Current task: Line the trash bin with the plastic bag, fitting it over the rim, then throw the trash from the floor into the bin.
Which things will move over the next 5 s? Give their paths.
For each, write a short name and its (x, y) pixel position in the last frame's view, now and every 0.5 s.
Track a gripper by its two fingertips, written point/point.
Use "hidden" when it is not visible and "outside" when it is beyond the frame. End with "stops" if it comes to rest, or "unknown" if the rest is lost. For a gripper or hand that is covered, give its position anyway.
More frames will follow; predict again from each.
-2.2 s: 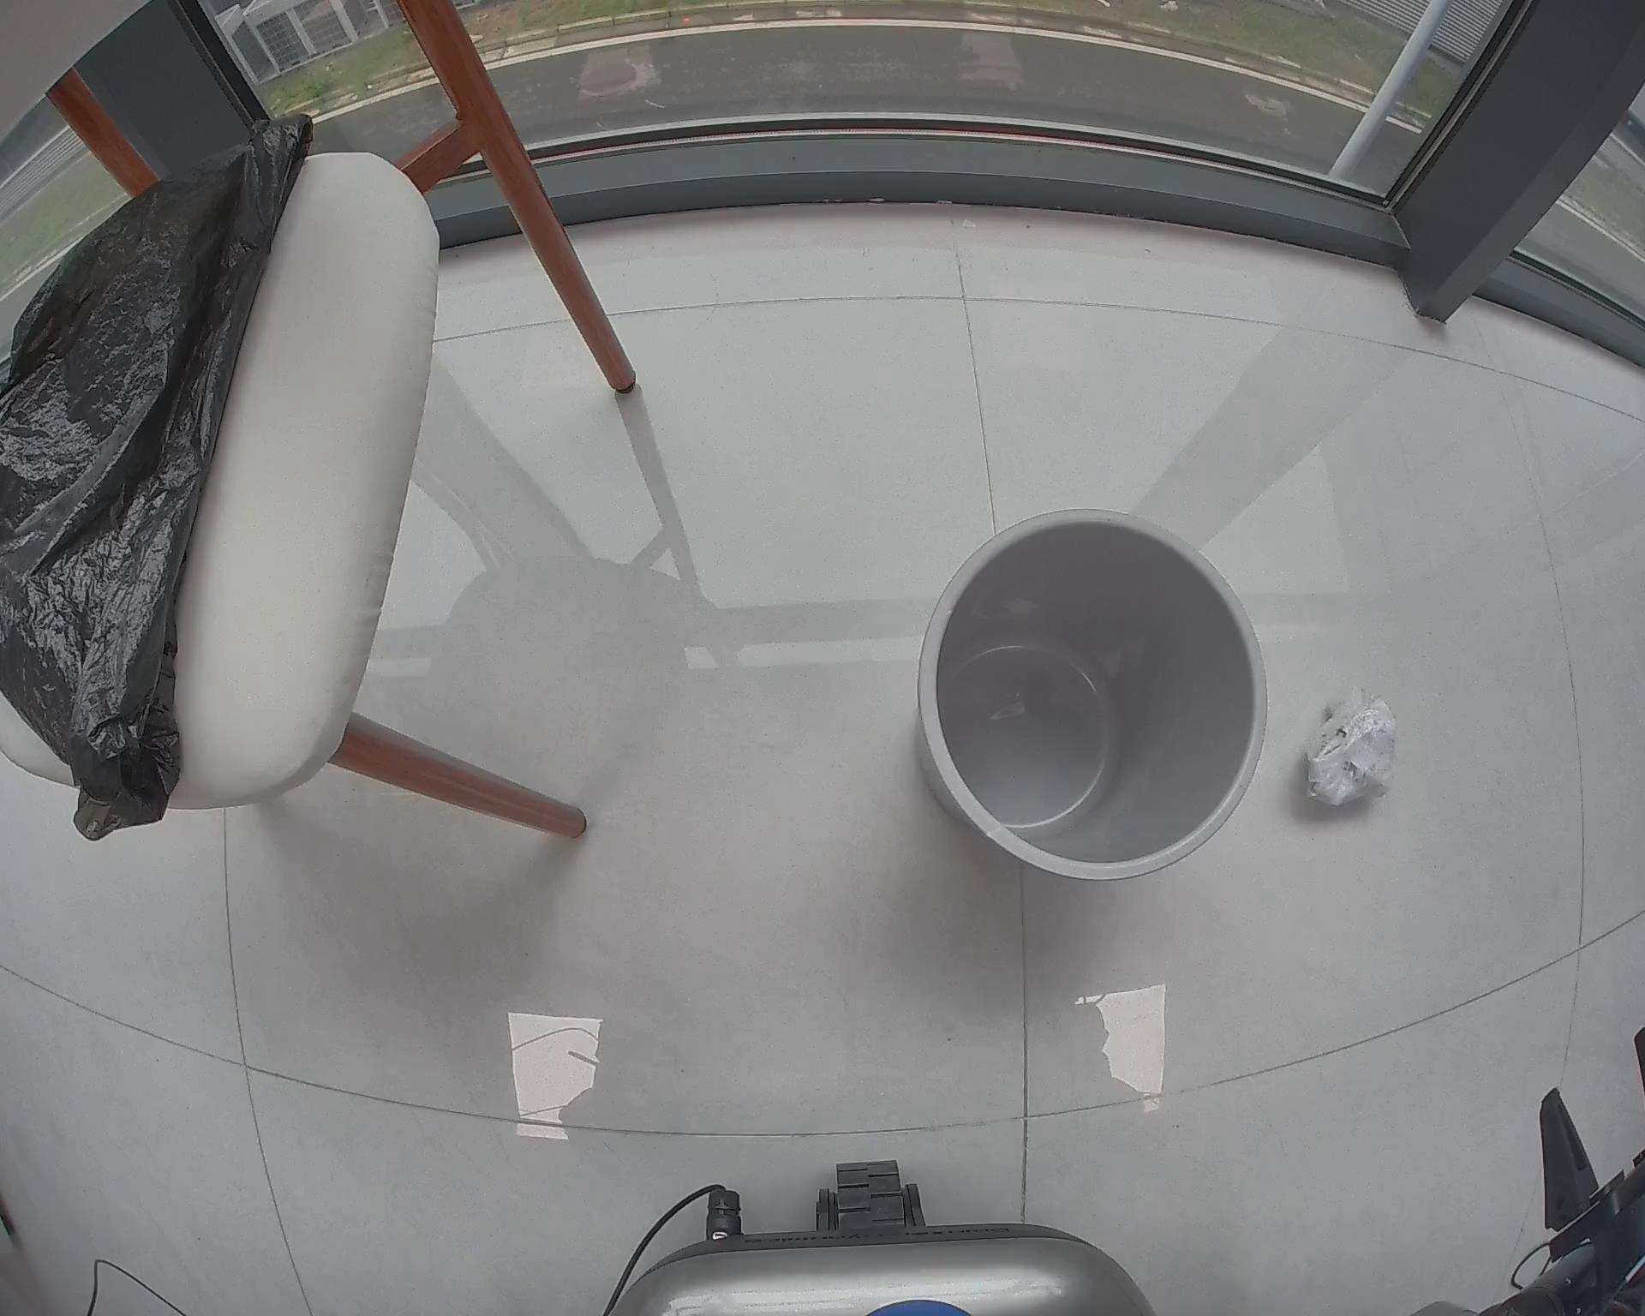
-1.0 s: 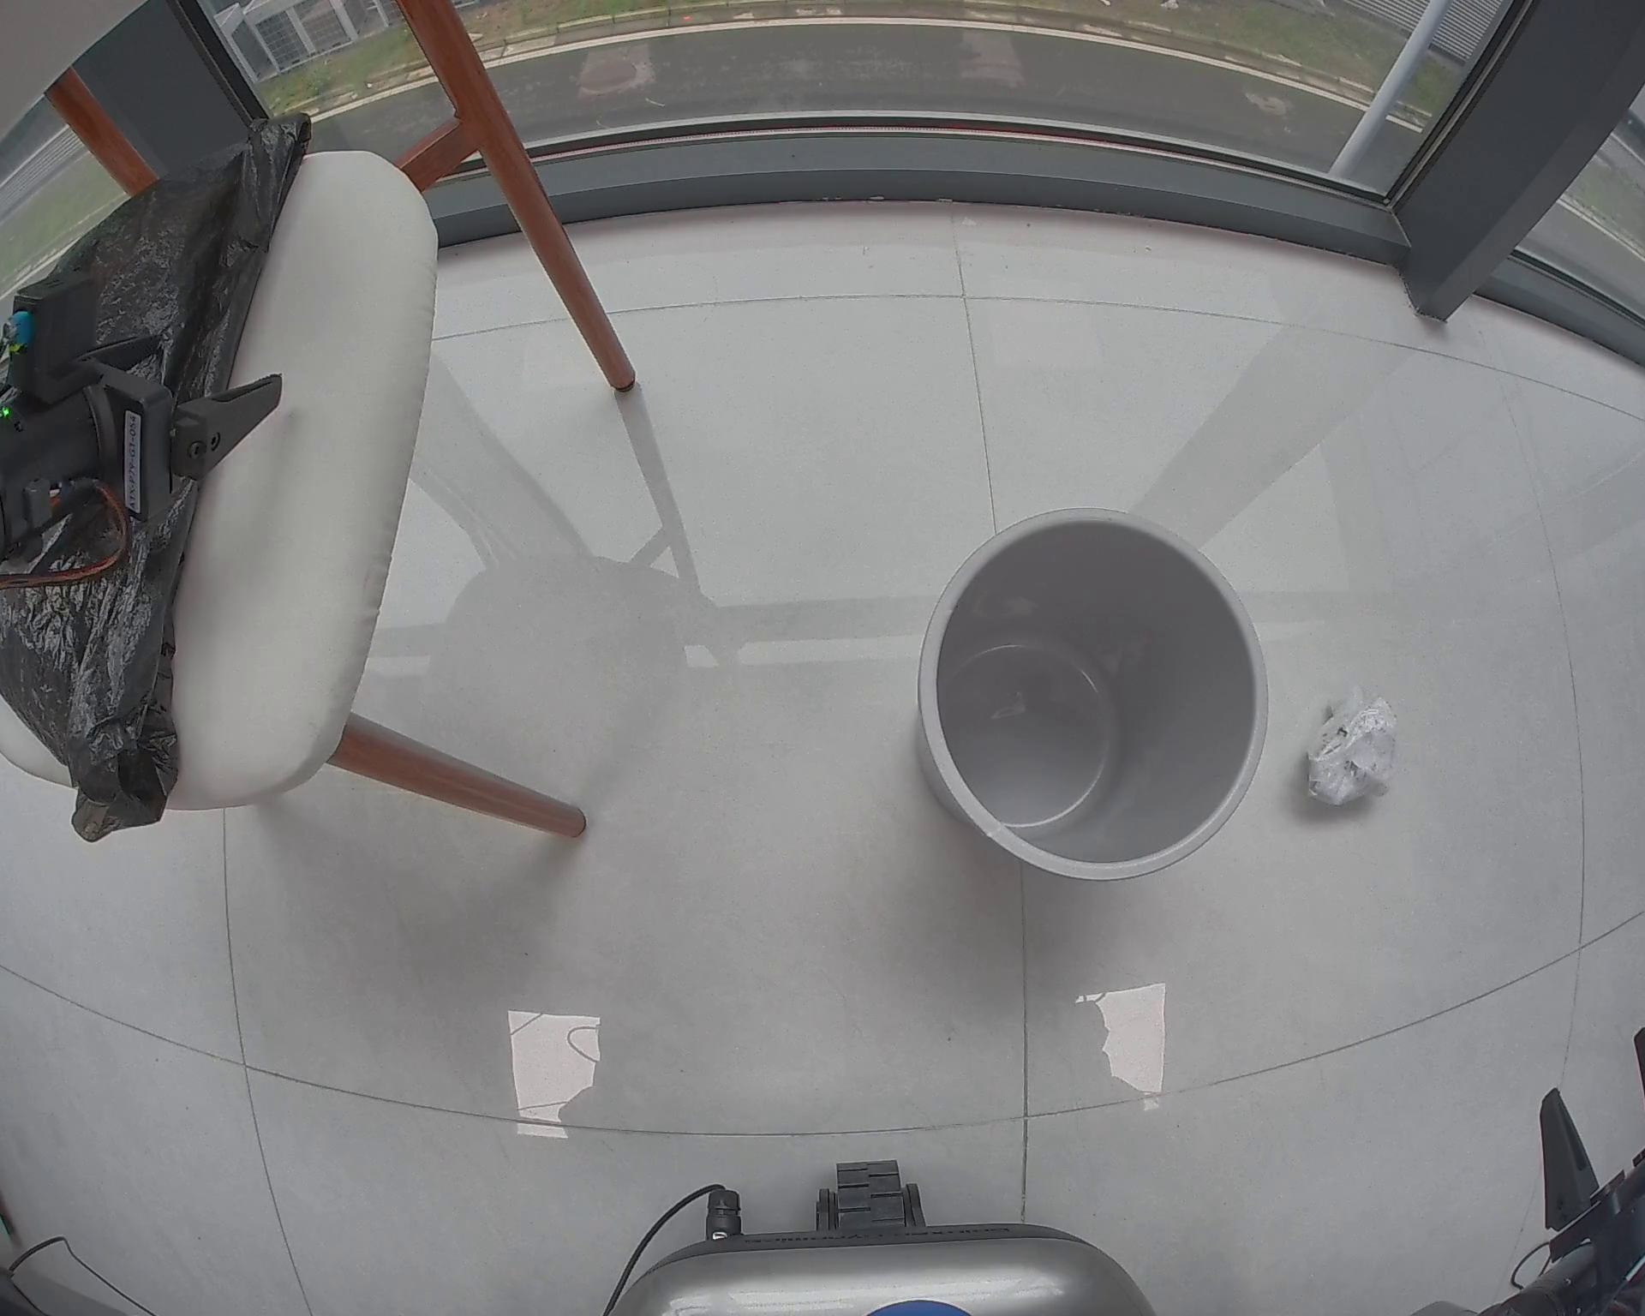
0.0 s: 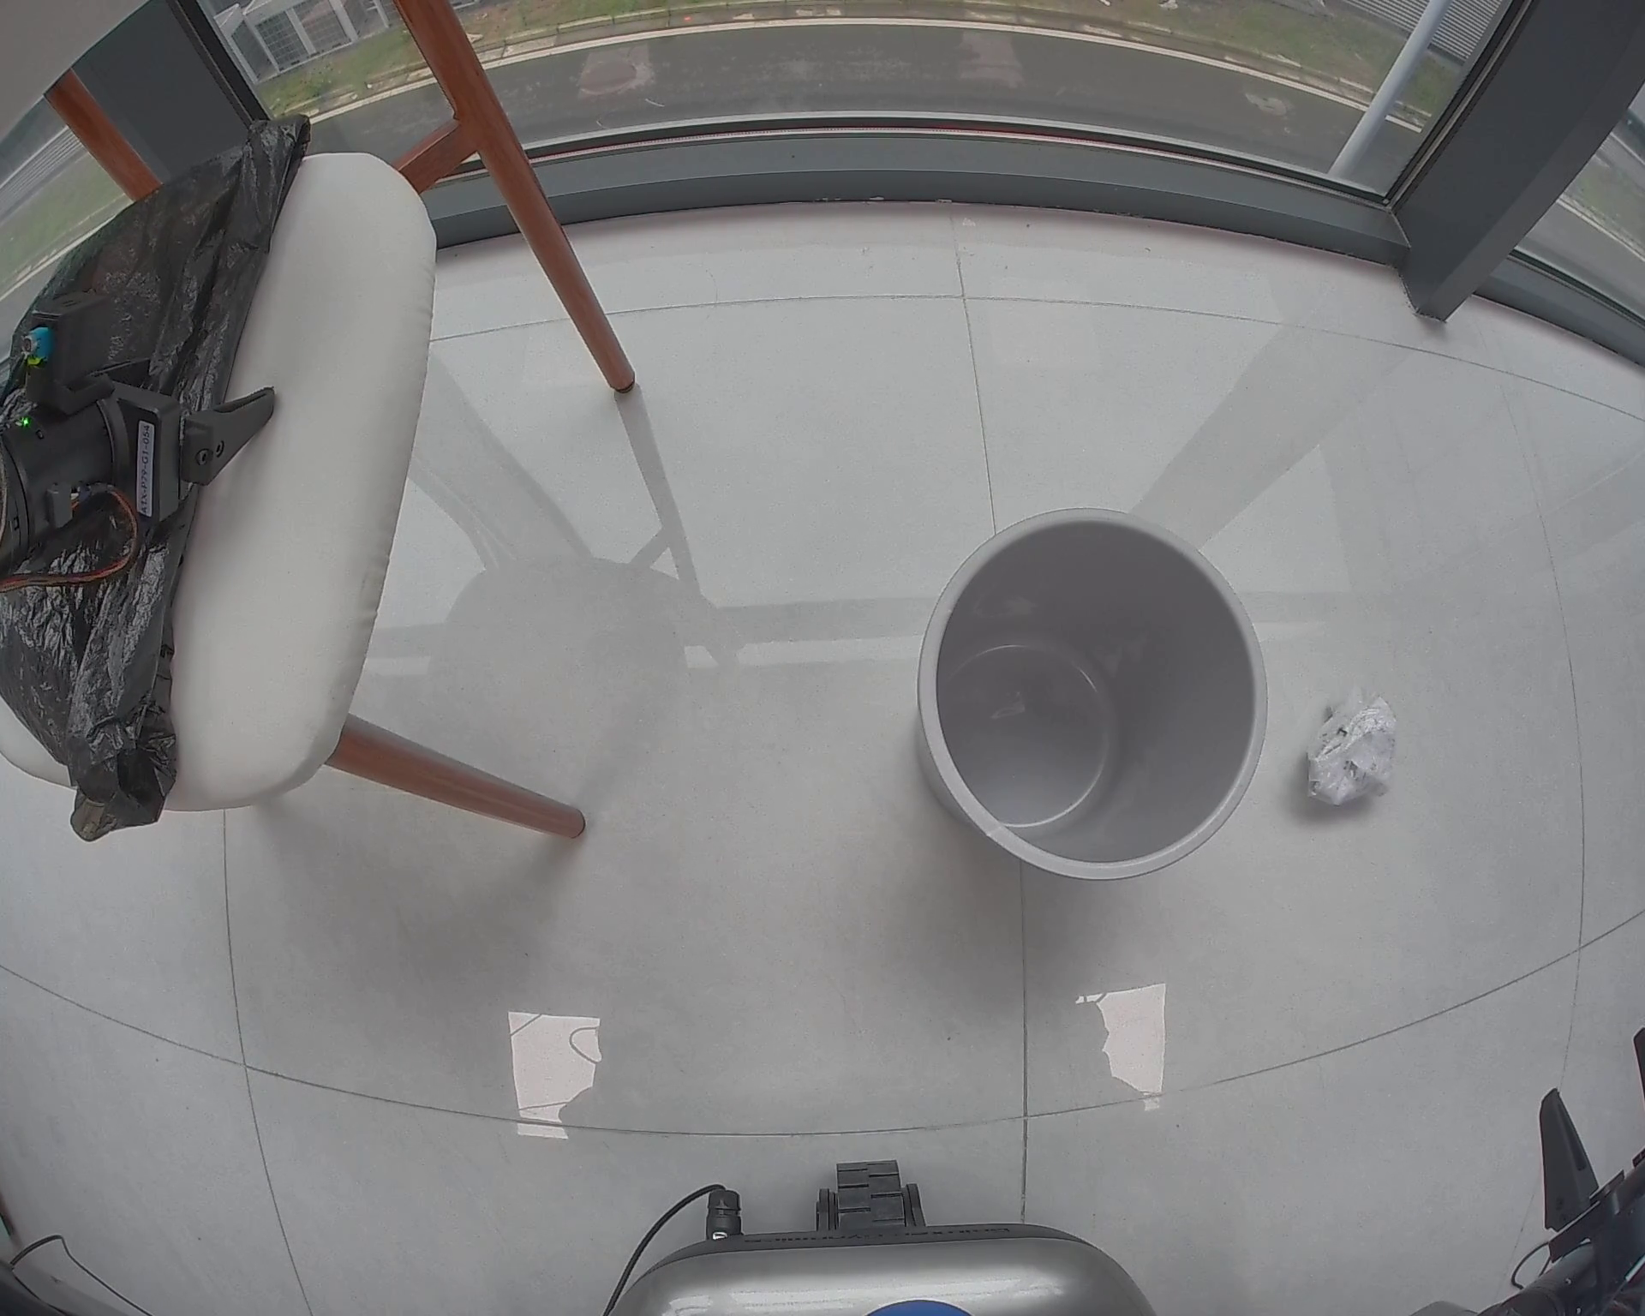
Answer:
black plastic bag: (121, 465) (120, 468) (119, 470) (118, 470) (117, 460) (127, 452) (189, 464) (266, 473) (373, 501) (421, 533) (488, 578)
crumpled white paper: (1349, 751) (1349, 751) (1349, 751) (1349, 751) (1349, 751) (1349, 751) (1349, 751) (1349, 750) (1347, 748) (1294, 756) (1228, 766)
robot's left gripper: (133, 385)/(251, 415) (136, 408)/(252, 439) (136, 411)/(253, 434) (147, 406)/(233, 419) (171, 428)/(176, 429) (160, 392)/(165, 392) (226, 341)/(230, 339) (303, 313)/(305, 309) (380, 386)/(378, 384) (389, 464)/(383, 463) (420, 537)/(412, 538)

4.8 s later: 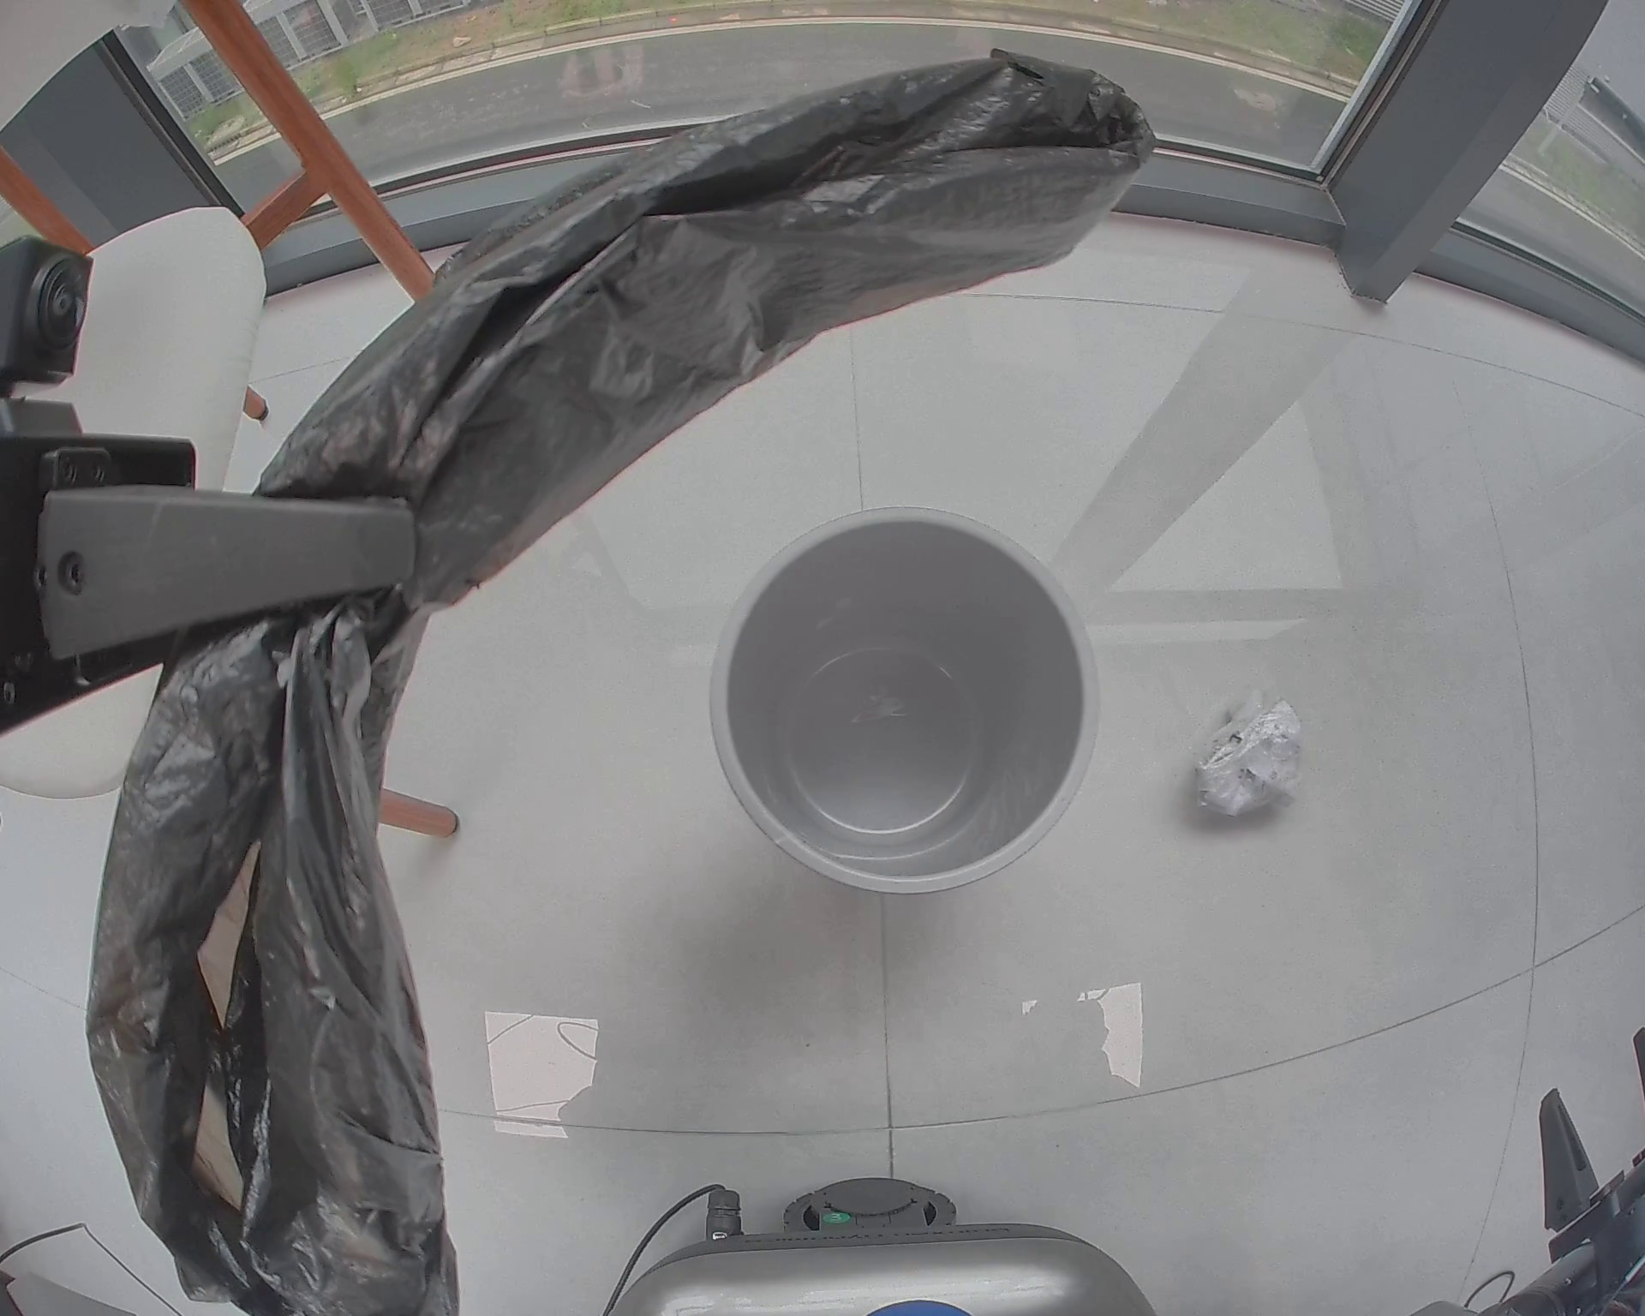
black plastic bag: (463, 560) (527, 604) (720, 700) (799, 769) (857, 783) (889, 770) (875, 764) (894, 726) (867, 731) (840, 733) (830, 750)
crumpled white paper: (1247, 761) (1200, 774) stops
robot's left gripper: (413, 527)/(405, 528) (452, 628)/(443, 632) (707, 806)/(705, 814) (806, 878)/(806, 885) (856, 875)/(854, 881) (920, 826)/(920, 830) (898, 803)/(898, 806) (942, 765)/(942, 768) (906, 739)/(907, 741) (870, 660)/(874, 660) (858, 655)/(862, 656)
robot's right gripper: (1554, 1097)/(1638, 1042) (1553, 1098)/(1638, 1042) (1554, 1097)/(1638, 1042) (1554, 1097)/(1638, 1042) (1553, 1098)/(1638, 1042) (1554, 1097)/(1638, 1042) (1553, 1098)/(1638, 1042) (1553, 1098)/(1638, 1042) (1553, 1098)/(1638, 1042) (1553, 1098)/(1638, 1043) (1603, 1052)/outside

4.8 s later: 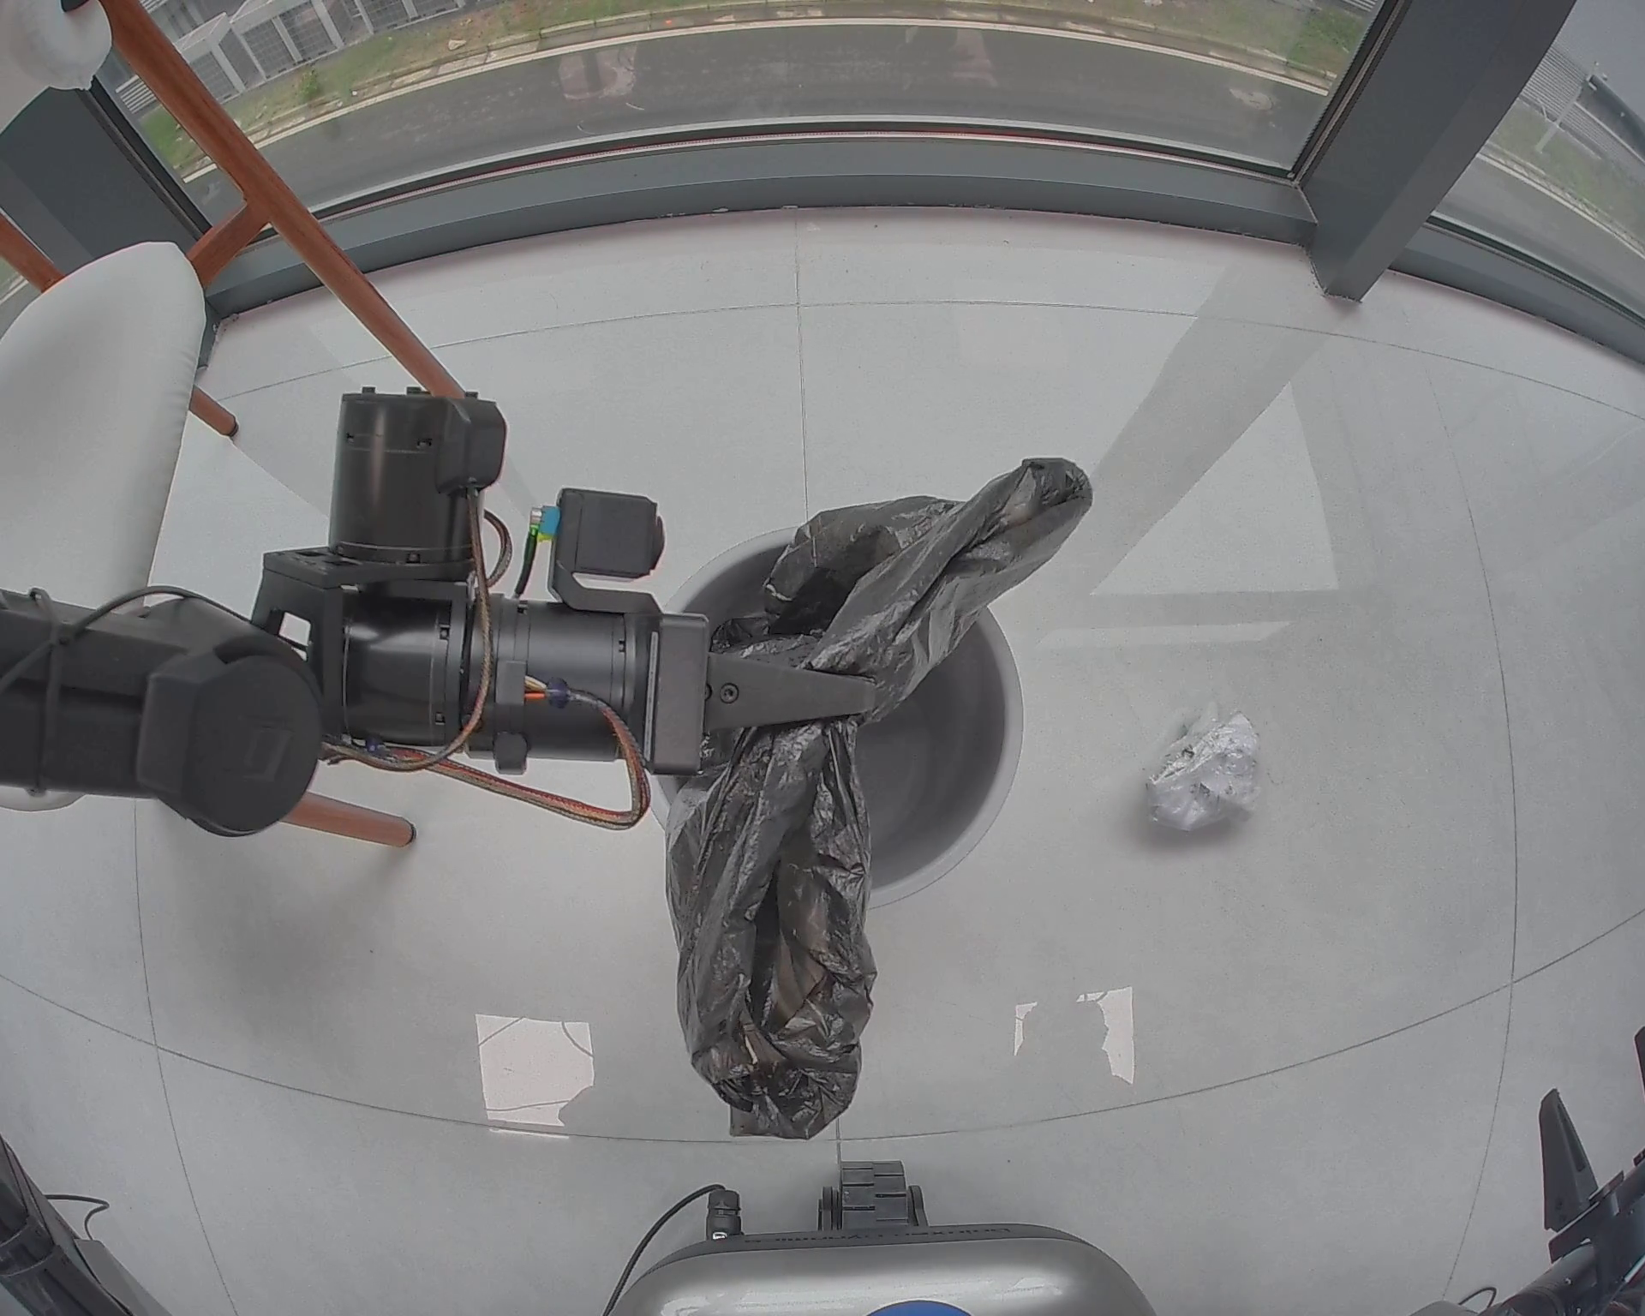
robot's left gripper: (862, 690)/(867, 691) (857, 652)/(862, 654) (877, 690)/(883, 693) (915, 746)/(920, 750) (915, 762)/(920, 766) (912, 763)/(918, 766) (912, 757)/(917, 760) (911, 749)/(917, 752) (913, 745)/(919, 748) (904, 723)/(910, 726) (896, 721)/(902, 725)
robot's right gripper: (1553, 1098)/(1639, 1041) outside (1437, 620)/(1477, 703) (974, 520)/(1084, 626) (1017, 455)/(1121, 559) (1082, 540)/(1190, 629) (1070, 545)/(1178, 617) (1013, 556)/(1127, 617) (911, 598)/(1040, 651) (945, 647)/(1001, 667) (970, 623)/(976, 625)

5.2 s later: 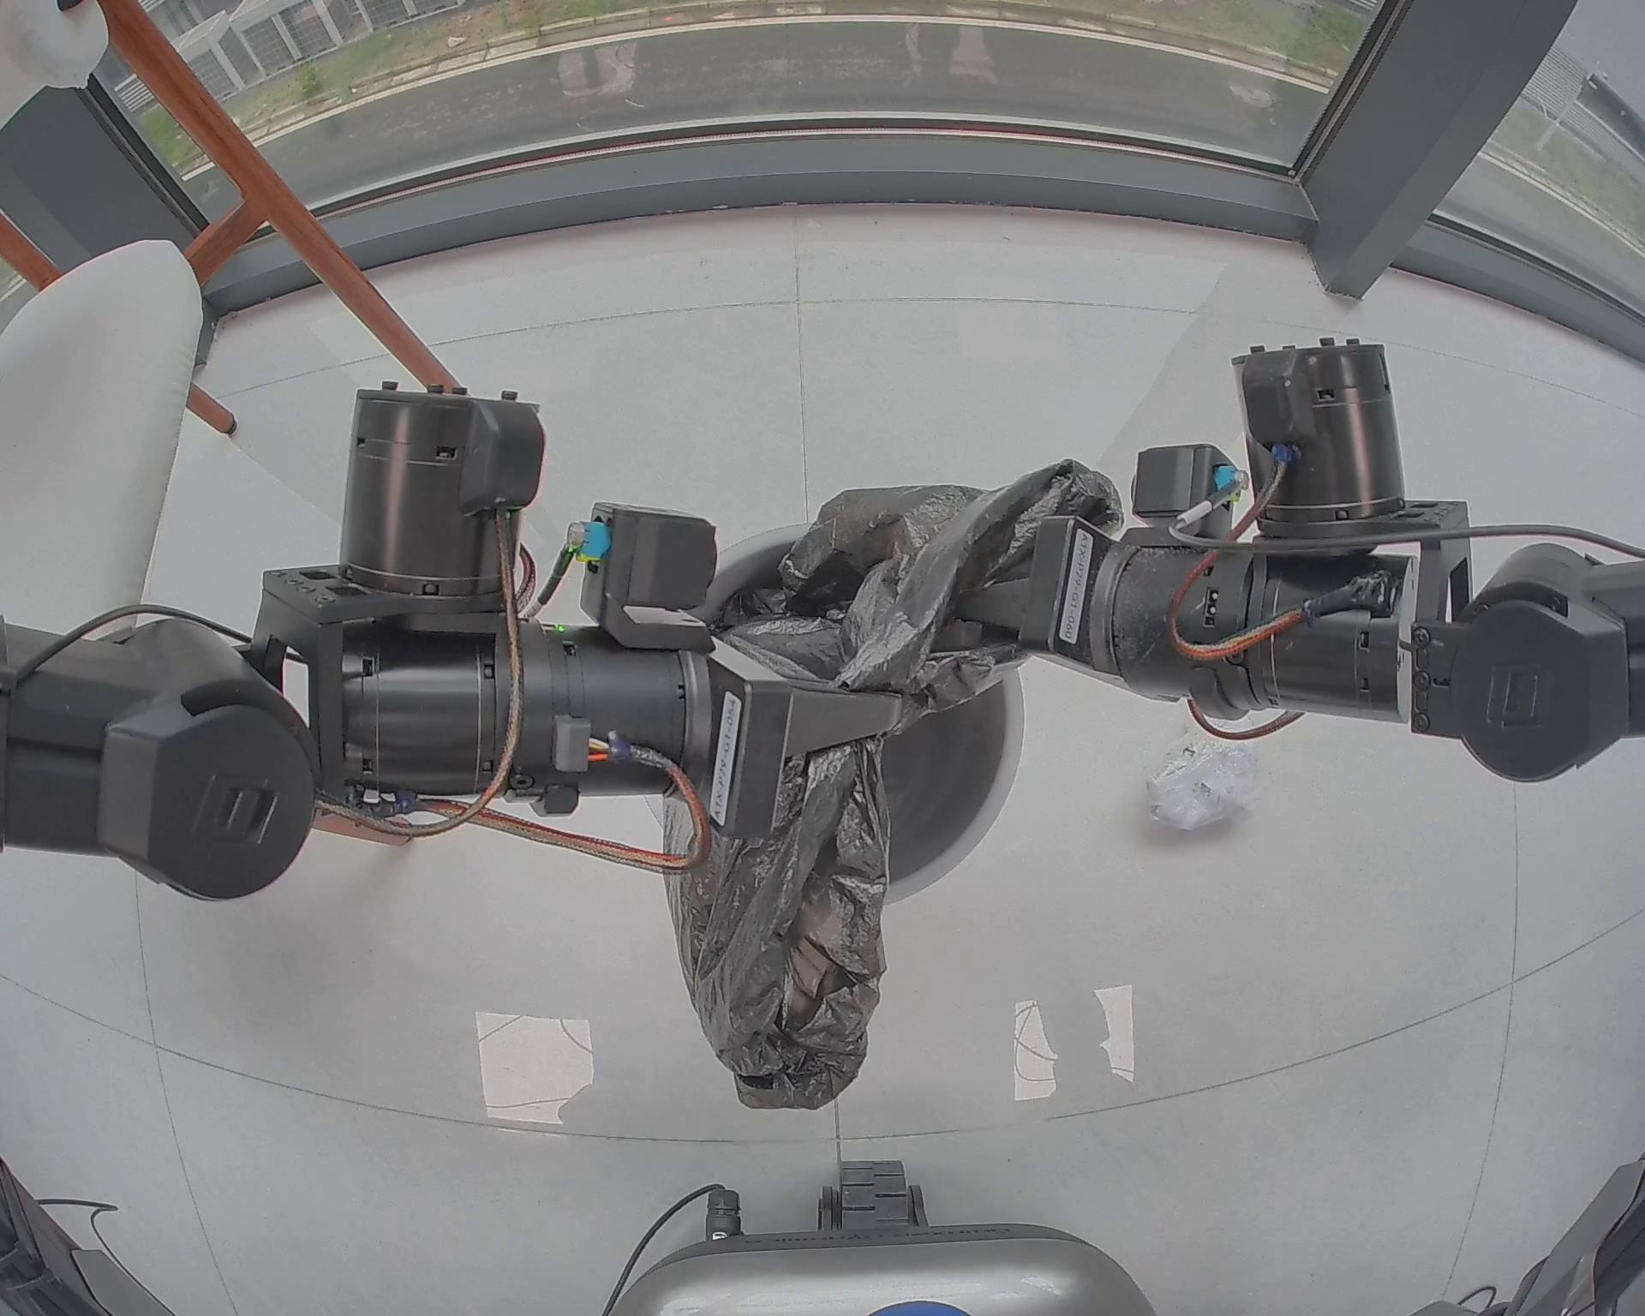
black plastic bag: (838, 732) (846, 725) (912, 732) (923, 737) (925, 742) (912, 733) (896, 722) (882, 715) (869, 707) (855, 701) (846, 705)
robot's left gripper: (884, 705)/(891, 708) (887, 689)/(896, 693) (793, 632)/(928, 681) (785, 666)/(909, 750) (840, 730)/(881, 758) (808, 706)/(814, 709) (748, 658)/(754, 661) (690, 633)/(695, 635) (645, 590)/(651, 592) (644, 588)/(650, 590) (634, 558)/(640, 560)
robot's right gripper: (964, 603)/(970, 606) (972, 616)/(979, 617) (1040, 624)/(1045, 625) (1050, 628)/(1055, 629) (1049, 627)/(1054, 628) (1054, 631)/(1060, 632) (1082, 641)/(1087, 642) (1091, 660)/(1096, 661) (1120, 662)/(1125, 662) (1096, 681)/(1101, 681) (1050, 668)/(1079, 668)

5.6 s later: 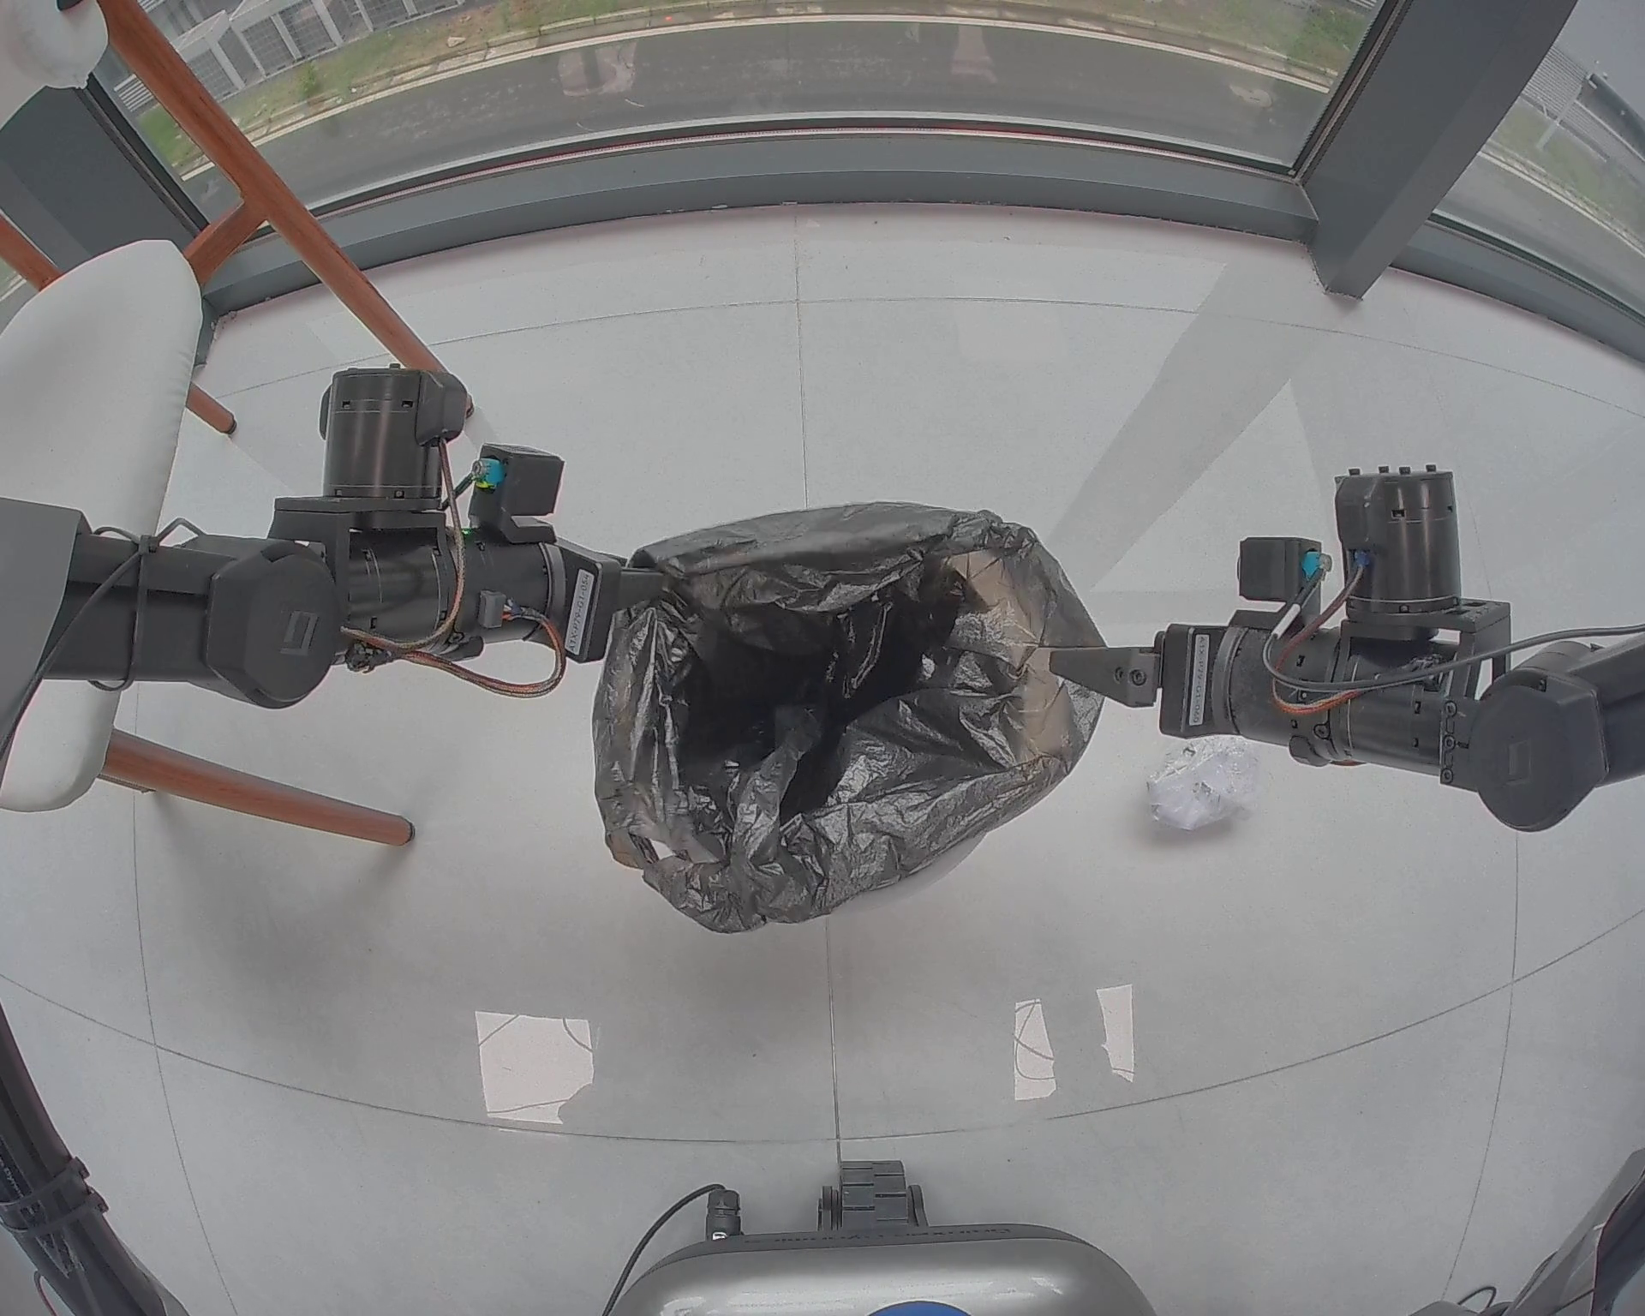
robot's left gripper: (620, 567)/(655, 581) (583, 572)/(699, 625) (731, 715)/(872, 772) (808, 742)/(891, 891) (846, 846)/(868, 895) (854, 903)/(858, 910) (831, 850)/(918, 972) (755, 690)/(899, 775) (625, 576)/(773, 637) (583, 531)/(730, 583) (472, 447)/(612, 474)
robot's right gripper: (1058, 658)/(1166, 657) (1060, 626)/(1169, 628) (1071, 657)/(1180, 656) (1085, 647)/(1192, 649) (1093, 634)/(1199, 637) (1113, 624)/(1217, 631) (1151, 649)/(1252, 653) (1208, 714)/(1296, 717) (1196, 724)/(1278, 727) (1189, 750)/(1265, 753) (1241, 736)/(1252, 737)

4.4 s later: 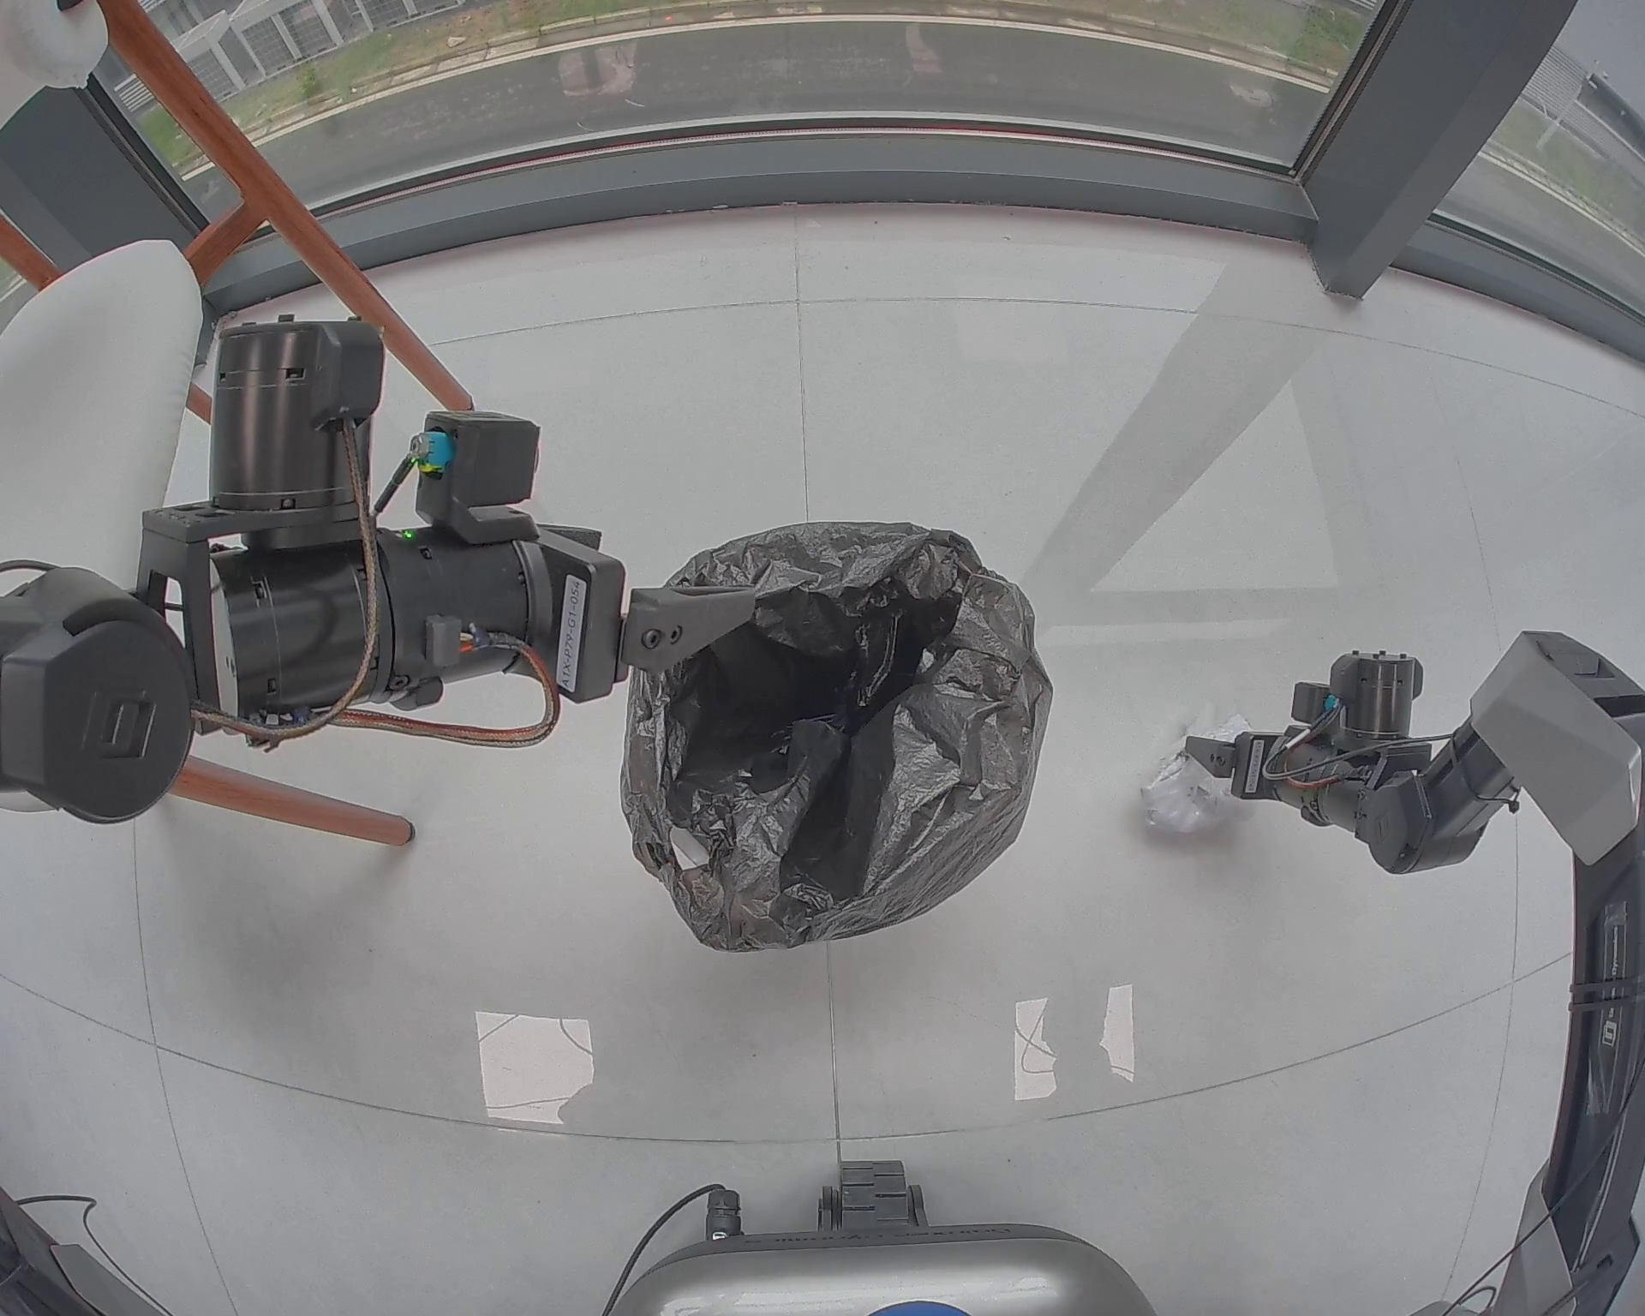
crumpled white paper: (1195, 781) (1200, 804) (1136, 768) (1072, 731) (1002, 714) (922, 726) (843, 738) (838, 743) stops
robot's left gripper: (592, 542)/(740, 597) (498, 456)/(640, 487) (292, 435)/(412, 441) (156, 432)/(256, 417) (150, 437)/(249, 422) (149, 440)/(247, 425) (144, 492)/(240, 484) (167, 713)/(254, 765) (221, 1041)/(319, 1190) (145, 1108)/(271, 1211) (113, 1113)/(234, 1183)
robot's right gripper: (1192, 741)/(1272, 744) (1228, 760)/(1239, 760) (1294, 604)/(1306, 606) (1171, 599)/(1187, 595) (958, 592)/(977, 588) (829, 638)/(929, 617) (1145, 550)/(1258, 556) (1453, 863)/(1539, 851) (1545, 1037)/(1626, 989) (1547, 1094)/(1632, 1038) (1555, 1096)/(1641, 1040)

